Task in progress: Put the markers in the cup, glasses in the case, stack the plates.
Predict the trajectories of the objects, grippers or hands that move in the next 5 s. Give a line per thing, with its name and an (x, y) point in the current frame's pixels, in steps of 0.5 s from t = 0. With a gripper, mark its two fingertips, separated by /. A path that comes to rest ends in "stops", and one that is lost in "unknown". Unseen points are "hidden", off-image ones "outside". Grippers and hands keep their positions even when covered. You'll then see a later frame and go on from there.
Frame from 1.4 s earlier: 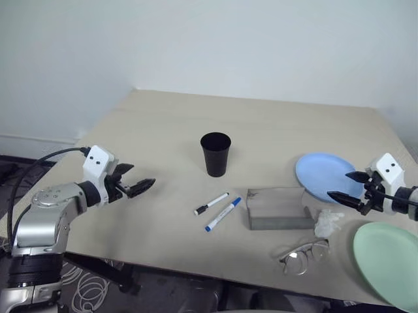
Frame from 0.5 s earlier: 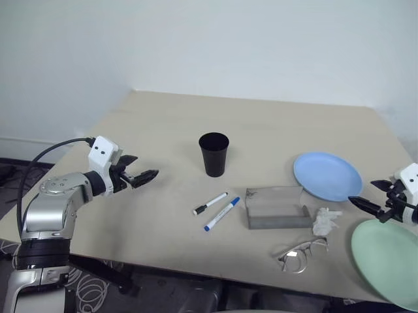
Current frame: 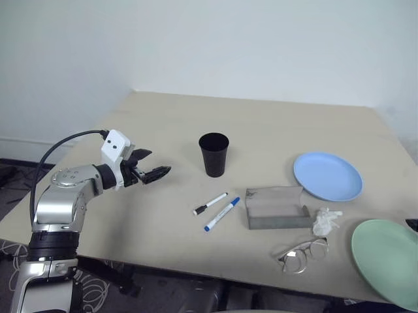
green plate: (396, 265) (392, 259) (388, 252) (386, 248) (381, 245) (382, 229) (375, 206) (356, 190) (337, 175) (329, 171) (327, 172)
left gripper: (171, 168)/(152, 152) (174, 169)/(155, 153) (177, 171)/(158, 155) (178, 171)/(160, 156) (178, 172)/(160, 157) (178, 172)/(159, 157) (178, 171)/(159, 156) (177, 169)/(157, 154) stops
right gripper: (405, 220)/(417, 206) (405, 226)/(414, 219) (405, 231)/(411, 232) (403, 234)/(407, 239) (403, 231)/(406, 235) outside outside outside (361, 165)/(362, 169) (359, 170)/(365, 171) (352, 177)/(373, 170)

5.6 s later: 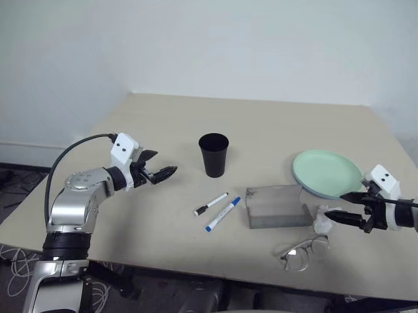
crumpled white tissue: (325, 220) (326, 220) (325, 212) (322, 197) (319, 182) (319, 170) stops
left gripper: (178, 167)/(158, 152) (177, 167)/(158, 152) (184, 178)/(169, 159) (194, 182)/(180, 160) (203, 186)/(192, 162) (212, 189)/(202, 163) (244, 190)/(237, 163) (293, 208)/(286, 179) (306, 234)/(302, 203) (315, 257)/(310, 228) (314, 260)/(311, 237)
right gripper: (324, 213)/(340, 196) (317, 230)/(330, 211) (319, 218)/(327, 209) (318, 201)/(330, 190) (318, 184)/(334, 170) (319, 171)/(338, 155) (338, 190)/(351, 166) (342, 197)/(352, 171) (349, 204)/(361, 178) (352, 210)/(364, 184) (353, 212)/(366, 186)

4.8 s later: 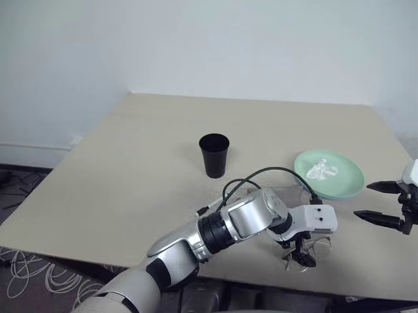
clear-framed eyeglasses: (304, 254) (306, 247) (307, 244) (307, 246) (307, 246) (307, 246) (307, 246) (308, 246) (309, 245) (306, 237) (297, 217)
left gripper: (315, 265)/(311, 237) (313, 253)/(310, 238) (307, 228)/(304, 221) (300, 211)/(298, 201) (308, 233)/(307, 212) (315, 241)/(313, 221) (318, 247)/(317, 227) (316, 245)/(316, 231) (315, 243)/(315, 235) (310, 233)/(310, 229) (299, 213)/(299, 209)
right gripper: (353, 213)/(366, 186) (351, 212)/(364, 185) (349, 209)/(362, 183) (345, 206)/(359, 181) (343, 206)/(357, 181) (346, 215)/(356, 188) (349, 224)/(356, 195) (349, 222)/(357, 193) (350, 220)/(358, 190) (350, 217)/(358, 187) (349, 214)/(358, 184)

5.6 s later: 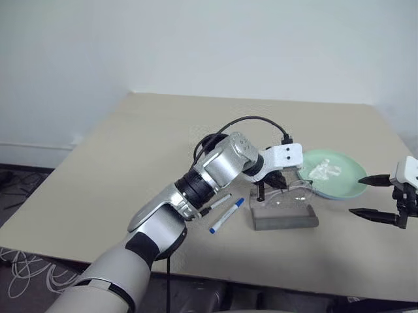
clear-framed eyeglasses: (287, 194) (281, 206) (280, 211) (279, 213) (279, 213) hidden hidden hidden hidden hidden hidden
gray glasses case: (278, 208) (278, 208) (278, 208) (278, 208) (278, 208) (282, 212) (285, 216) (282, 215) stops
left gripper: (287, 189)/(286, 185) (280, 202)/(279, 198) (283, 211)/(281, 204) (298, 181)/(293, 155) (282, 183)/(280, 172) (272, 195)/(271, 189) (263, 204)/(261, 196) (237, 192)/(229, 177) (212, 185)/(199, 164) (215, 199)/(202, 181) (223, 203)/(210, 186)
right gripper: (349, 210)/(358, 181) (344, 208)/(353, 179) (338, 207)/(348, 179) (336, 203)/(346, 175) (337, 202)/(347, 173) (336, 201)/(346, 172) (332, 199)/(341, 171) (318, 197)/(326, 169) (306, 196)/(312, 168) (300, 194)/(307, 166) (299, 196)/(307, 169)

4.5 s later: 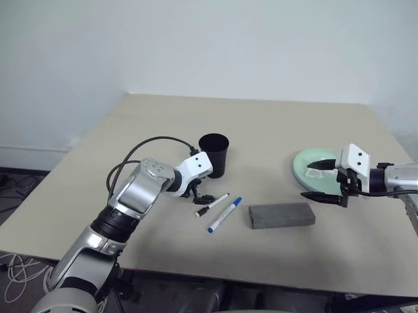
white marker with black cap: (211, 204) (211, 204) (210, 202) (209, 201) (209, 200) (217, 137) (217, 113) (214, 123) hidden hidden (212, 158)
left gripper: (215, 199)/(202, 181) (223, 203)/(210, 186) (222, 201)/(216, 193) (220, 200)/(217, 195) (220, 197)/(217, 193) (226, 130)/(222, 126) (223, 104)/(218, 101) (222, 125)/(215, 120) (229, 151)/(218, 139) (237, 178)/(221, 158) (236, 203)/(224, 185)

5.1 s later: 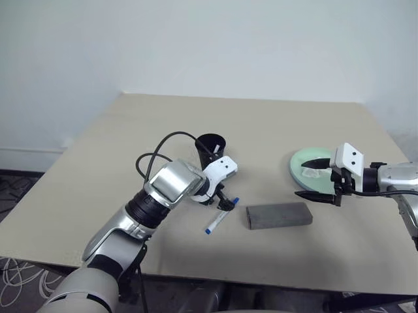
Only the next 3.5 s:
white marker with blue cap: (223, 215) (218, 213) (214, 208) (247, 134) (208, 113) (213, 134) (213, 143) (213, 155)
left gripper: (234, 207)/(224, 189) (229, 207)/(222, 198) (226, 204)/(223, 199) (256, 127)/(251, 123) (214, 104)/(210, 102) (218, 124)/(213, 123) (216, 114)/(204, 110) (213, 102)/(193, 93)

